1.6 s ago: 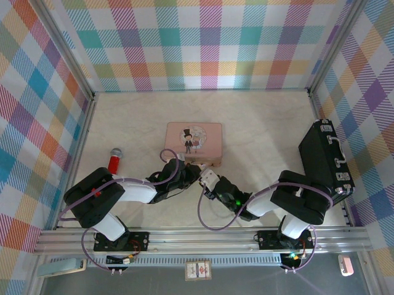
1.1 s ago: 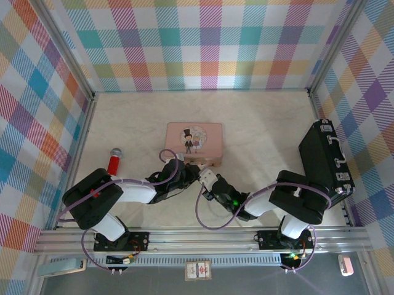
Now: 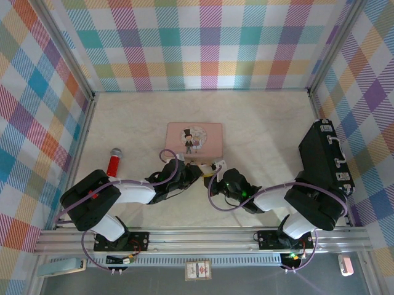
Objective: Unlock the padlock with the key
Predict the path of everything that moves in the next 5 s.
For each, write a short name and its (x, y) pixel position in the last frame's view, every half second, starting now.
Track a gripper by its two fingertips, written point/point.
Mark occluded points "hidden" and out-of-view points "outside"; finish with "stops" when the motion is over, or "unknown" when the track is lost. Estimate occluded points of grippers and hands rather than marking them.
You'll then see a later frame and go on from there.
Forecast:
robot's left gripper: (200, 172)/(201, 171) (200, 172)/(201, 171) (199, 173)/(203, 170) (196, 174)/(201, 169) (196, 173)/(201, 169) (196, 171)/(200, 168) (194, 170)/(197, 167) (176, 161)/(185, 158) (144, 157)/(161, 154) (142, 161)/(159, 157) (144, 163)/(163, 159)
robot's right gripper: (204, 176)/(205, 176) (204, 177)/(204, 177) (205, 177)/(206, 177) (205, 179)/(206, 179) (206, 179)/(206, 179) (205, 180)/(206, 180) (206, 180)/(210, 180) (200, 174)/(206, 173) (195, 168)/(201, 167) (197, 169)/(200, 168) (195, 168)/(196, 168)

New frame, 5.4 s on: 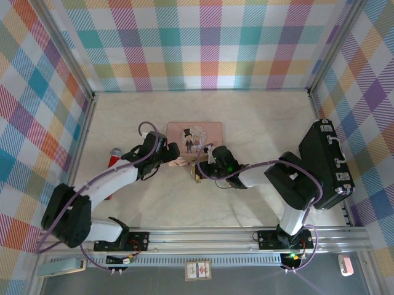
pink tin box: (194, 144) (194, 144) (195, 143) (198, 142) (200, 142) (200, 142) (200, 139) stops
brass padlock: (195, 171) (195, 171) (197, 171) (201, 170) (204, 170) (203, 169) (203, 165) (204, 161) (206, 159) (208, 157) (210, 155)
small metal key: (198, 181) (197, 181) (198, 181) (201, 180) (202, 180) (200, 179) (199, 175) (199, 171) (200, 168) (200, 166) (202, 164)
robot's left gripper: (155, 154)/(173, 149) (166, 152)/(182, 147) (168, 152)/(183, 148) (172, 157)/(186, 151) (175, 162)/(190, 156) (176, 163)/(191, 157) (178, 166)/(193, 160) (178, 167)/(193, 161) (172, 157)/(190, 149) stops
robot's right gripper: (195, 168)/(195, 168) (196, 168)/(196, 168) (197, 167)/(198, 167) (204, 167)/(204, 167) (206, 167)/(207, 167) (205, 166)/(206, 166) (207, 162)/(207, 162) (207, 159)/(207, 160) (208, 157)/(209, 158) (210, 157)/(210, 157) (214, 154)/(214, 154)

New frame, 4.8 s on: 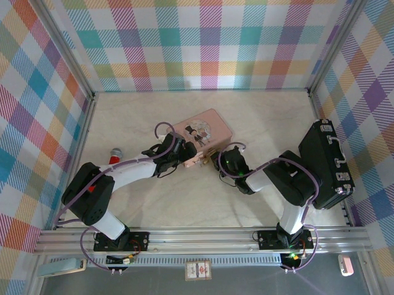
brass padlock: (210, 155) (211, 155) (216, 156) (229, 159) (241, 162) (251, 166) hidden hidden (252, 165) stops
small metal key: (201, 165) (204, 163) (208, 162) (223, 168) (237, 173) hidden hidden (258, 176) (252, 175) stops
robot's left gripper: (175, 157)/(191, 149) (175, 157)/(191, 149) (175, 157)/(191, 149) (169, 160)/(188, 152) (137, 163)/(158, 157) (134, 167)/(156, 165) stops
robot's right gripper: (213, 155)/(213, 155) (214, 154)/(214, 154) (219, 154)/(219, 154) (223, 153)/(223, 153) (241, 157)/(241, 158) (257, 166)/(257, 166) (264, 163)/(264, 163) (262, 162)/(262, 162) (253, 160)/(253, 160) (251, 160)/(251, 160) (250, 158)/(253, 159)

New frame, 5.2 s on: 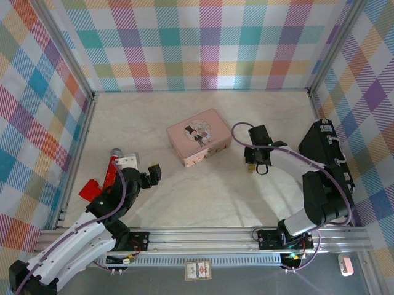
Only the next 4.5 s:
robot's left gripper: (132, 167)/(154, 165) (125, 161)/(148, 158) (108, 148)/(132, 139) (116, 154)/(139, 151) (122, 147)/(144, 145) (119, 143)/(140, 140) (122, 145)/(142, 142) stops
robot's right gripper: (250, 157)/(254, 157) (256, 141)/(268, 143) (260, 143)/(283, 143) (256, 150)/(278, 148) (254, 148)/(275, 146) (256, 146)/(277, 144) (262, 142)/(284, 142) stops

